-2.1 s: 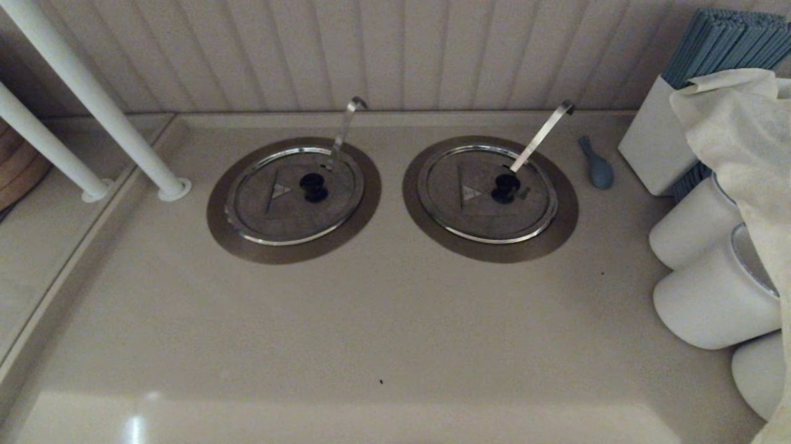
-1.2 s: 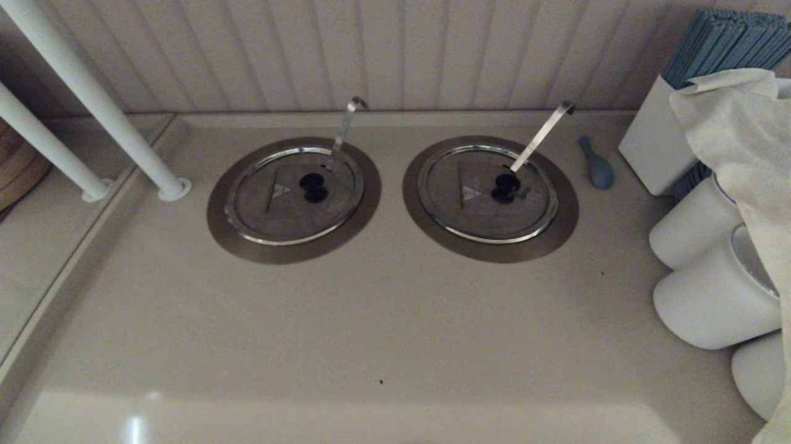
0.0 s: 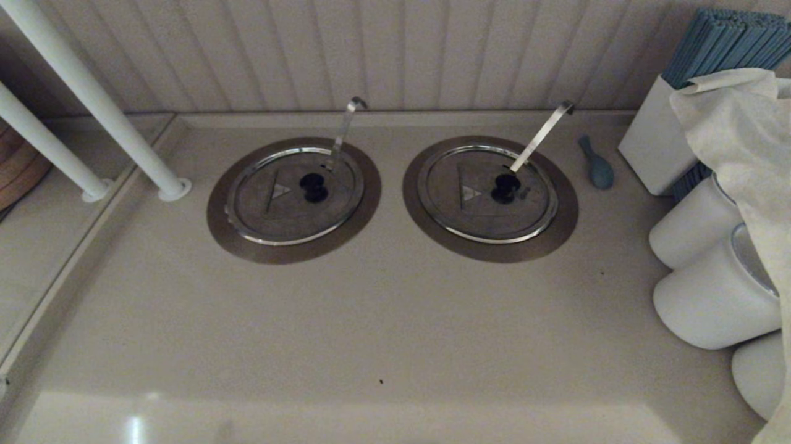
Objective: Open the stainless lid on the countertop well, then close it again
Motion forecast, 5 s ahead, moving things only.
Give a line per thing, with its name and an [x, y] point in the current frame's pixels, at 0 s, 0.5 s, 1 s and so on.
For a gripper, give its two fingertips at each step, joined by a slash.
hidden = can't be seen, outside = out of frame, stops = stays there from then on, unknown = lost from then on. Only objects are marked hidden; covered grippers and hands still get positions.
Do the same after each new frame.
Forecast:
robot's left gripper: [23, 381]/[26, 381] [166, 248]/[168, 248] [280, 184]/[282, 184] [298, 187]/[322, 189] [291, 183]/[335, 184] [284, 194]/[335, 193] [290, 197]/[344, 194] [289, 191]/[344, 186] [292, 192]/[345, 187] [287, 190]/[341, 185] [281, 187]/[335, 181]

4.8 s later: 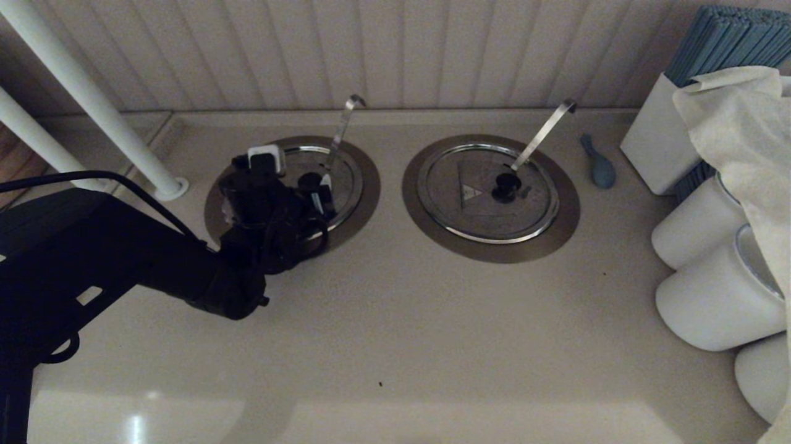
hinged stainless lid with black knob: [299, 189] [296, 183] [288, 177] [279, 173] [258, 173] [256, 174] [256, 174] [256, 174] [255, 174] [249, 176] [236, 186]
robot's left gripper: [284, 189]/[338, 183] [276, 182]/[331, 176] [261, 173]/[318, 165] [244, 167]/[302, 157] [209, 150]/[269, 139] [178, 137]/[241, 125] [103, 106]/[174, 91] [194, 92]/[254, 62] [285, 141]/[343, 113] [271, 154]/[330, 137] [236, 135]/[299, 116]

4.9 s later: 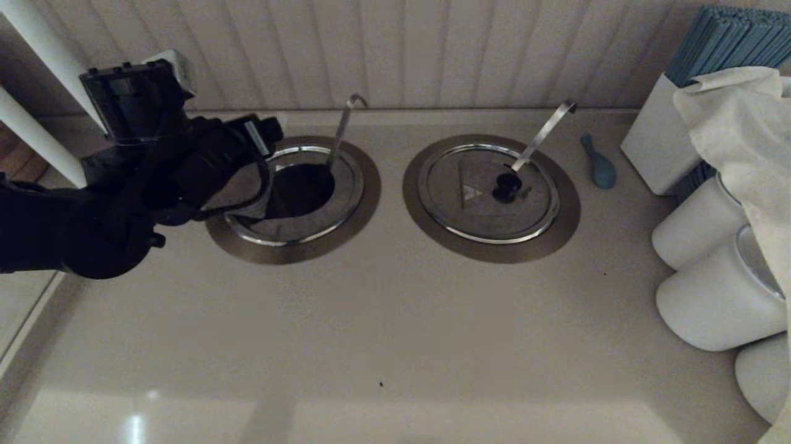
steel ladle with hooked handle: [334, 152] [334, 152] [334, 152] [334, 152] [334, 152] [334, 152] [330, 149] [325, 146] [318, 141] [304, 134] [291, 127]
robot's left gripper: [235, 139]/[298, 121] [259, 149]/[322, 139] [295, 149]/[353, 150] [314, 144]/[368, 146] [321, 148]/[373, 150] [321, 154]/[372, 155] [332, 158]/[363, 157] [345, 155]/[349, 155] [335, 138]/[338, 138] [317, 123]/[320, 123] [305, 112]/[308, 111]

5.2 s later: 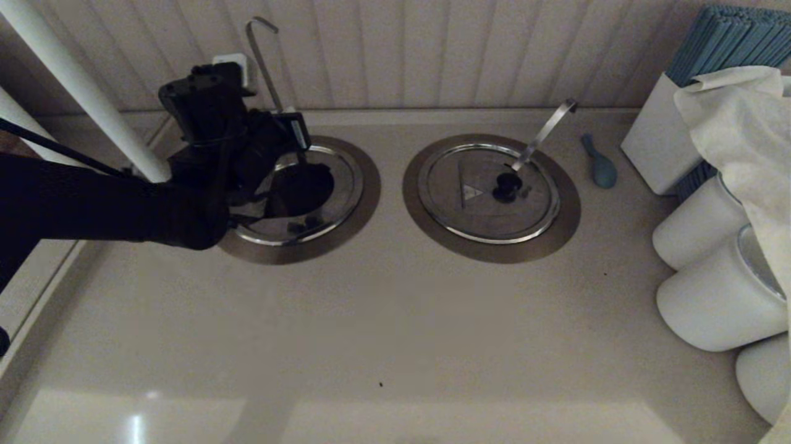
steel ladle with hooked handle: [285, 125] [271, 114] [273, 126] [286, 128] [280, 134] [280, 142] [278, 139] [276, 150] [283, 148] [275, 142] [281, 154]
robot's left gripper: [302, 113]/[305, 113] [282, 102]/[285, 102] [295, 125]/[298, 125] [308, 123]/[311, 123] [289, 124]/[292, 125] [303, 156]/[306, 157] [302, 137]/[305, 137] [284, 146]/[287, 147] [308, 161]/[311, 161] [291, 136]/[294, 136] [297, 159]/[299, 160]

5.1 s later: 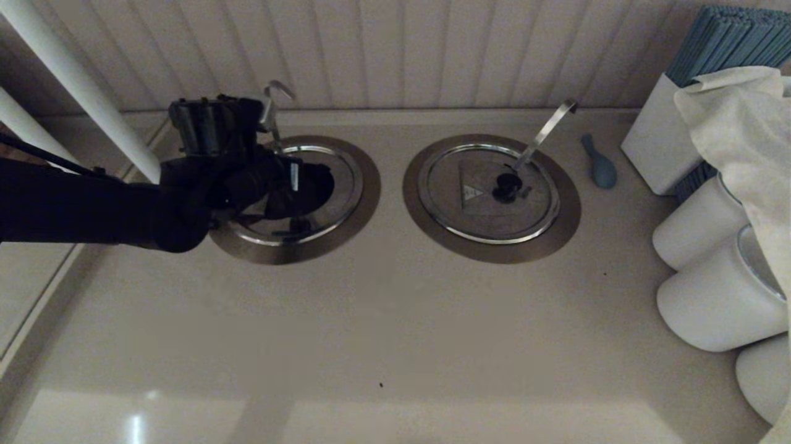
steel ladle with hooked handle: [282, 155] [295, 145] [287, 154] [284, 160] [290, 157] [296, 154] [302, 150] [307, 146] [323, 146] [320, 141] [328, 146]
robot's left gripper: [301, 161]/[303, 161] [314, 145]/[316, 145] [290, 144]/[293, 144] [296, 169]/[299, 169] [316, 172]/[318, 172] [308, 145]/[311, 145] [324, 157]/[327, 157] [317, 162]/[336, 162] [305, 155]/[346, 155] [287, 144]/[339, 143] [281, 150]/[337, 153]

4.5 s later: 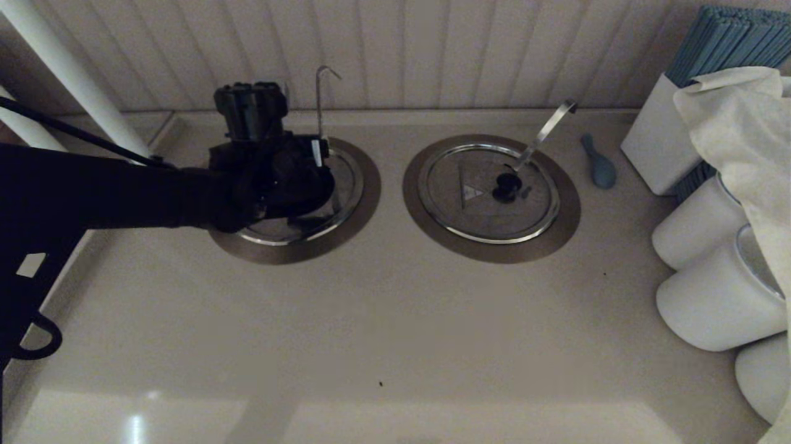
steel ladle with hooked handle: [320, 141] [328, 146] [336, 152] stops
robot's left gripper: [286, 143]/[339, 143] [281, 150]/[337, 154] [261, 144]/[321, 147] [211, 122]/[278, 108] [185, 175]/[237, 133] [191, 176]/[230, 134] [183, 190]/[216, 150] [180, 200]/[212, 161] [193, 208]/[221, 169] [212, 205]/[236, 162] [214, 201]/[238, 157]

